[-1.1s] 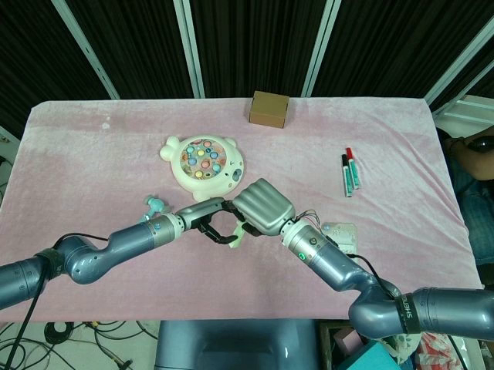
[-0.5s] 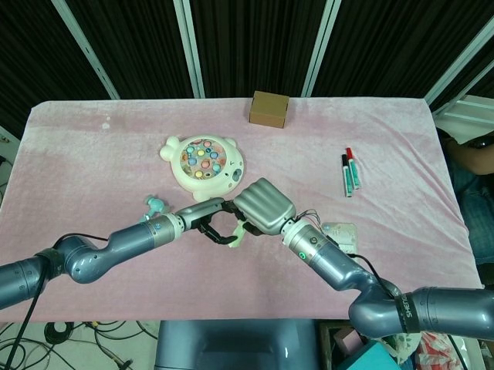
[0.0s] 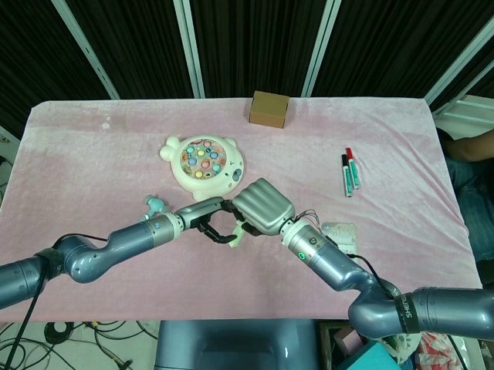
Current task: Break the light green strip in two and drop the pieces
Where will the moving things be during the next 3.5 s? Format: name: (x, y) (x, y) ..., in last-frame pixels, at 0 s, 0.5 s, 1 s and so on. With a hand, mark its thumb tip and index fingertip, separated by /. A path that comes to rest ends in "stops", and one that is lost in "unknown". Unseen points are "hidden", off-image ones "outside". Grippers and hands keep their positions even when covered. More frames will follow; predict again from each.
light green strip piece: (236, 237) (238, 236) (235, 235) (222, 235) (199, 234) (188, 228) (193, 225) (196, 224)
light green strip piece: (244, 220) (244, 220) (245, 216) (254, 206) (271, 218) (273, 239) (272, 247) (273, 250)
left robot hand: (236, 236)/(241, 218) (236, 234)/(240, 220) (233, 235)/(236, 222) (218, 238)/(222, 227) (195, 237)/(198, 228) (183, 230)/(188, 220) (186, 236)/(197, 210) (190, 237)/(206, 199)
right robot hand: (242, 225)/(241, 218) (242, 225)/(241, 218) (244, 221)/(244, 214) (255, 207)/(257, 201) (272, 220)/(274, 215) (273, 241)/(275, 236) (274, 251)/(268, 238) (285, 247)/(271, 216)

